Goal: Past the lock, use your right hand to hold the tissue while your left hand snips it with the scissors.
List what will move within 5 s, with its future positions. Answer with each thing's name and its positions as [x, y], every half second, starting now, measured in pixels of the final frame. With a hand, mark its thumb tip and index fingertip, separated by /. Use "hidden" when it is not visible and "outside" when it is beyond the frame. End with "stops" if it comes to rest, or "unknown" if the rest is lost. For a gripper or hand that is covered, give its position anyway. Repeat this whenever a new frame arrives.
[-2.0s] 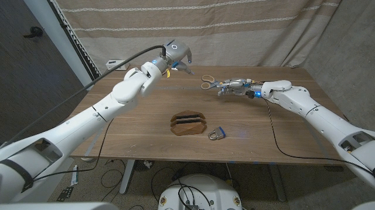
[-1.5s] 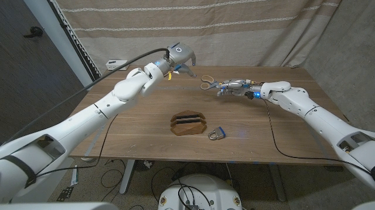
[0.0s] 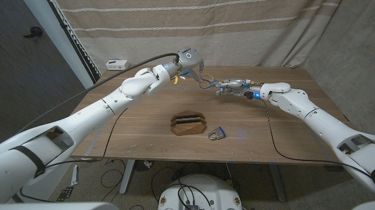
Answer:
left robot hand: [199, 81]/[201, 72] [199, 81]/[201, 72] [200, 82]/[202, 73] [200, 82]/[203, 73] [201, 82]/[204, 74] [202, 82]/[205, 75] [203, 83]/[206, 76] [204, 83]/[207, 77] [204, 85]/[207, 78] stops

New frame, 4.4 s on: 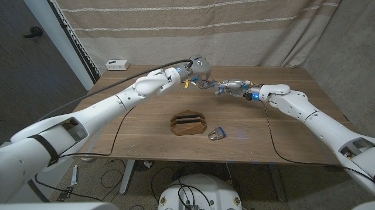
right robot hand: [219, 85]/[214, 86] [219, 85]/[214, 86] [219, 85]/[214, 86] [219, 85]/[214, 86] [219, 85]/[214, 86] [219, 84]/[214, 86] [219, 84]/[213, 86] [220, 82]/[213, 85] [219, 80]/[213, 85] [218, 77]/[213, 85] [218, 74]/[213, 85]

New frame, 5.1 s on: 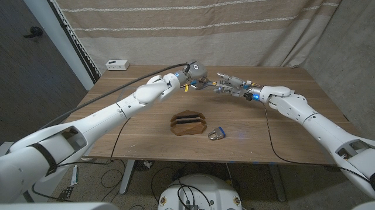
grey and yellow scissors: [213, 84] [211, 83] [210, 81] [211, 79] [213, 79] [216, 78] [217, 74] [216, 71] [215, 69] stops
left robot hand: [202, 88]/[207, 82] [200, 87]/[206, 82] [199, 85]/[204, 79] [199, 83]/[203, 77] [202, 83]/[205, 76] [205, 85]/[207, 76] [206, 82]/[208, 73] [207, 80]/[208, 71] [207, 79]/[206, 69] [209, 78]/[205, 68] [211, 79]/[206, 67]

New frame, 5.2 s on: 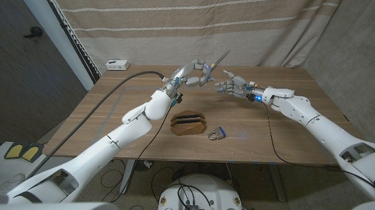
grey and yellow scissors: [212, 68] [207, 65] [201, 61] [194, 60] [189, 58] [189, 57] stops
left robot hand: [212, 79]/[207, 67] [212, 77]/[206, 66] [209, 73]/[203, 65] [205, 69]/[200, 65] [202, 68]/[197, 67] [202, 67]/[198, 69] [202, 65]/[202, 69] [200, 64]/[204, 71] [199, 64]/[204, 72] [199, 64]/[203, 73] [195, 63]/[201, 74]

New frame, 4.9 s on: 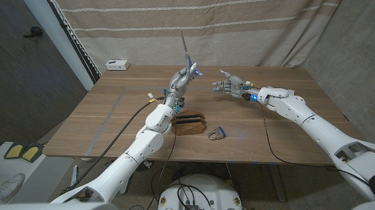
grey and yellow scissors: [187, 57] [183, 57] [180, 59] [178, 62] [175, 64] [174, 65] [176, 63] [176, 67] [179, 66] [182, 64] [180, 66]
left robot hand: [196, 64]/[202, 74] [191, 63]/[199, 75] [185, 62]/[195, 76] [185, 62]/[195, 75] [186, 61]/[195, 73] [189, 63]/[195, 70] [196, 66]/[196, 70] [197, 68]/[198, 71] [198, 69]/[196, 71] [199, 70]/[194, 70] [199, 68]/[198, 71]

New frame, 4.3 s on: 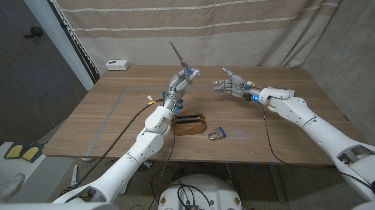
grey and yellow scissors: [183, 64] [181, 65] [178, 67] stops
left robot hand: [199, 71]/[193, 70] [199, 69]/[196, 70] [199, 67]/[200, 71] [199, 66]/[202, 72] [198, 66]/[202, 73] [194, 63]/[201, 74] [190, 63]/[200, 76] [187, 61]/[198, 75] [187, 61]/[198, 74] [191, 62]/[200, 73] [194, 63]/[199, 74]

